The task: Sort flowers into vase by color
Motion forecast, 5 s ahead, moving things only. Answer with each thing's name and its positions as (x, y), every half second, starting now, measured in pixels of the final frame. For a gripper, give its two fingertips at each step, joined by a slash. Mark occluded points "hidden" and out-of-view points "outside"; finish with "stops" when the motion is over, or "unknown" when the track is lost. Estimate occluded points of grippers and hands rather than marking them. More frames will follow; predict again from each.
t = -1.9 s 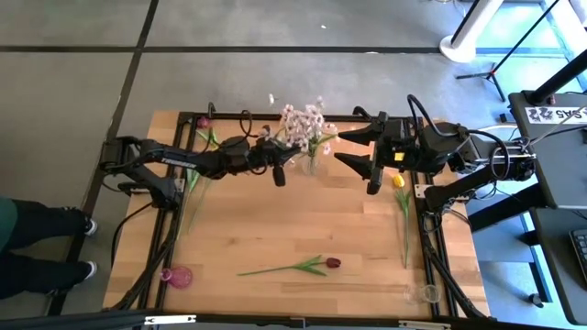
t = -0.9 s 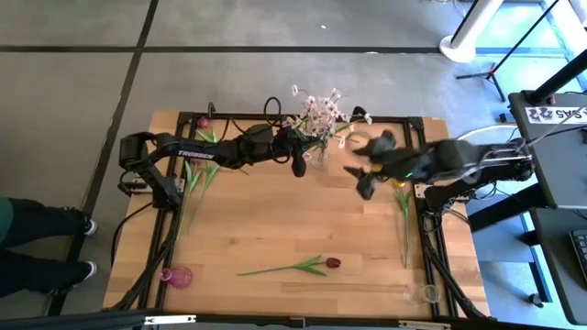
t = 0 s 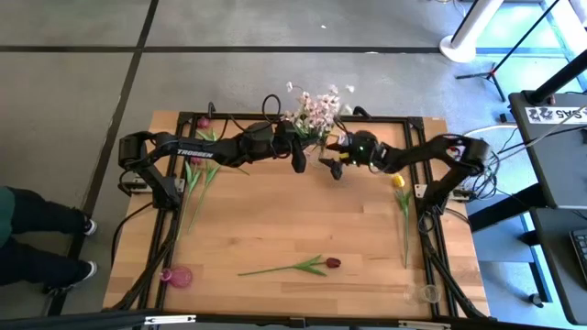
pale pink blossom sprig: (314, 121) (303, 126) (302, 135) (309, 137) (304, 132) (300, 133) (297, 135) (290, 134) (272, 136) (273, 139) (271, 141)
pale pink blossom sprig: (326, 124) (318, 132) (322, 145) (332, 148) (329, 147) (320, 147) (314, 147) (311, 145) (300, 142) (298, 153) (305, 154)
clear glass vase: (315, 154) (311, 164) (312, 173) (317, 177) (309, 177) (306, 178) (302, 179) (298, 177) (296, 177) (302, 188) (294, 184)
robot's left gripper: (317, 138)/(317, 138) (307, 142)/(307, 142) (304, 157)/(304, 157) (308, 155)/(308, 155) (309, 148)/(309, 149) (303, 152)/(303, 152) (302, 154)/(302, 154) (297, 152)/(297, 153) (285, 146)/(285, 146) (285, 153)/(285, 154) (286, 155)/(286, 155)
robot's right gripper: (317, 161)/(323, 149) (305, 176)/(308, 163) (310, 182)/(313, 168) (331, 189)/(335, 174) (333, 190)/(337, 175) (327, 188)/(331, 173) (327, 188)/(331, 173) (326, 188)/(331, 174) (317, 182)/(322, 168) (308, 175)/(314, 161) (291, 174)/(296, 160)

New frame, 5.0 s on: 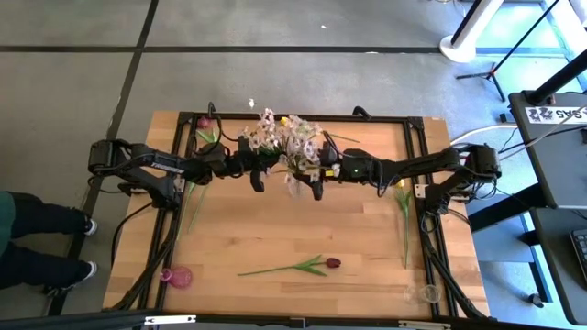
pale pink blossom sprig: (271, 141) (271, 141) (256, 135) (227, 127) (245, 138) (263, 149) (278, 157) (280, 152) (283, 147) (285, 143) (288, 140)
pale pink blossom sprig: (305, 154) (304, 157) (304, 159) (305, 159) (305, 158) (305, 157) (306, 155) (308, 150) (310, 146) stops
clear glass vase: (294, 184) (297, 185) (299, 186) (299, 186) (299, 186) (300, 185) (300, 185) (303, 181) (306, 178) stops
robot's left gripper: (286, 155)/(286, 155) (287, 160)/(287, 160) (272, 149)/(272, 149) (239, 140)/(239, 141) (217, 157)/(217, 158) (262, 186)/(262, 187) (293, 172)/(294, 173) (294, 161)/(294, 162) (299, 162)/(300, 163) (300, 160)/(300, 161) (304, 159)/(304, 159)
robot's right gripper: (291, 174)/(296, 160) (293, 169)/(293, 168) (295, 170)/(295, 170) (295, 174)/(297, 165) (306, 175)/(312, 157) (321, 175)/(328, 158) (320, 166)/(328, 149) (321, 168)/(329, 151) (319, 170)/(327, 153) (315, 183)/(322, 165) (310, 191)/(315, 173)

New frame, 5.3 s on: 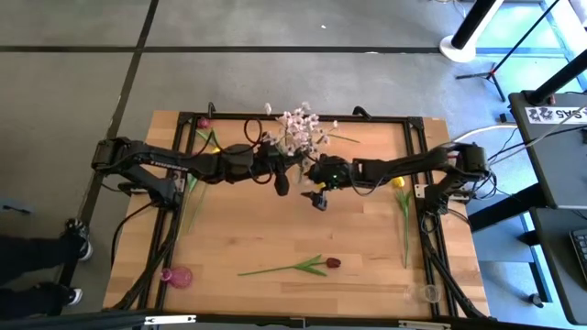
pale pink blossom sprig: (290, 138) (292, 133) (293, 133) (298, 138) (293, 142) (288, 147) (282, 151) stops
pale pink blossom sprig: (309, 141) (312, 139) (312, 139) (311, 142) (305, 147) (299, 152) (294, 156) stops
clear glass vase: (305, 175) (306, 176) (303, 173) (301, 175) (295, 178) (289, 180) (284, 183) stops
robot's left gripper: (303, 156)/(303, 156) (300, 150)/(300, 150) (302, 152)/(302, 153) (306, 161)/(306, 162) (295, 162)/(298, 171) (290, 169)/(293, 181) (282, 175)/(286, 185) (266, 188)/(269, 199) (266, 238)/(265, 251) (296, 249)/(298, 262) (312, 257)/(315, 268)
robot's right gripper: (300, 194)/(304, 176) (306, 194)/(310, 176) (304, 182)/(308, 164) (295, 187)/(300, 169) (305, 185)/(310, 167) (316, 195)/(321, 176) (316, 202)/(323, 183) (318, 205)/(325, 186) (332, 209)/(340, 191) (363, 245)/(370, 223) (380, 275)/(388, 253)

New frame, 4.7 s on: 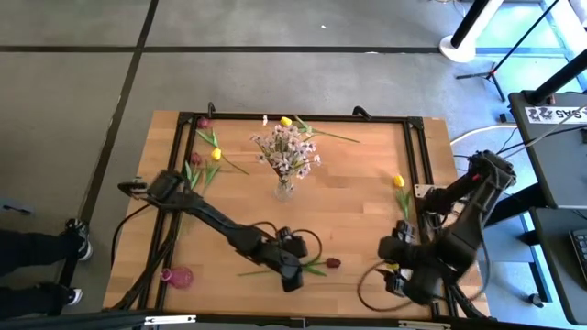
dark red tulip: (295, 267) (295, 268) (290, 267) (274, 267) (216, 268) (157, 268) (139, 272) (147, 278) (155, 284) (158, 283) (158, 278)
robot's left gripper: (304, 255)/(307, 267) (316, 259)/(319, 271) (314, 263)/(315, 266) (297, 252)/(297, 253) (200, 269)/(200, 269) (135, 265)/(135, 265) (133, 276)/(133, 276) (139, 288)/(139, 288) (147, 288)/(144, 289) (159, 275)/(150, 280) (173, 252)/(165, 258)
robot's right gripper: (375, 268)/(381, 244) (376, 272)/(384, 249) (370, 267)/(379, 244) (364, 264)/(373, 242) (332, 232)/(347, 218) (319, 219)/(336, 211) (320, 221)/(337, 214) (320, 220)/(337, 214) (319, 221)/(335, 214) stops

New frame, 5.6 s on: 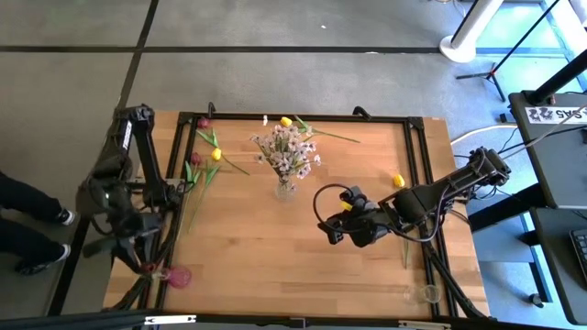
dark pink tulip: (189, 188) (189, 188) (189, 188) (189, 188) (189, 188) (189, 188) (189, 188) (192, 185) (198, 181) (165, 202) (132, 230)
yellow tulip: (205, 185) (205, 185) (205, 185) (205, 185) (205, 185) (205, 185) (205, 185) (210, 185) (218, 185) stops
robot's left gripper: (146, 270)/(139, 274) (149, 266)/(144, 270) (193, 210)/(192, 216) (210, 180)/(214, 184) (202, 171)/(207, 173) (195, 166)/(201, 166) (195, 166)/(200, 167) (206, 160)/(206, 160) (207, 152)/(207, 152) (161, 187)/(161, 187) (115, 209)/(115, 209)
robot's right gripper: (318, 224)/(334, 217) (319, 221)/(335, 213) (318, 211)/(334, 203) (314, 201)/(331, 191) (314, 190)/(330, 178) (338, 144)/(348, 122) (367, 162)/(377, 141) (365, 169)/(378, 149) (344, 153)/(360, 137) (328, 169)/(346, 160) (319, 176)/(336, 167)

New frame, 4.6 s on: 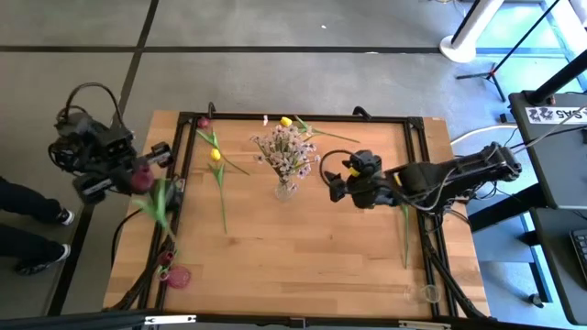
dark pink tulip: (156, 207) (126, 236) (134, 243) (143, 250) (149, 257) (149, 265) (151, 266) (155, 264) (159, 263) stops
robot's left gripper: (149, 193)/(149, 193) (106, 212)/(106, 212) (125, 240)/(125, 240) (144, 242)/(144, 242) (133, 252)/(133, 252) (133, 266)/(133, 266) (148, 261)/(143, 263) (149, 262)/(140, 266) (152, 260)/(145, 265) (156, 236)/(153, 244) (197, 169)/(203, 172)
robot's right gripper: (325, 172)/(343, 163) (319, 176)/(336, 167) (318, 178)/(336, 169) (317, 186)/(333, 180) (317, 185)/(333, 182) (317, 184)/(333, 181) (316, 190)/(332, 187) (316, 193)/(333, 187) (318, 193)/(335, 186) (319, 188)/(336, 177) (308, 152)/(323, 136)

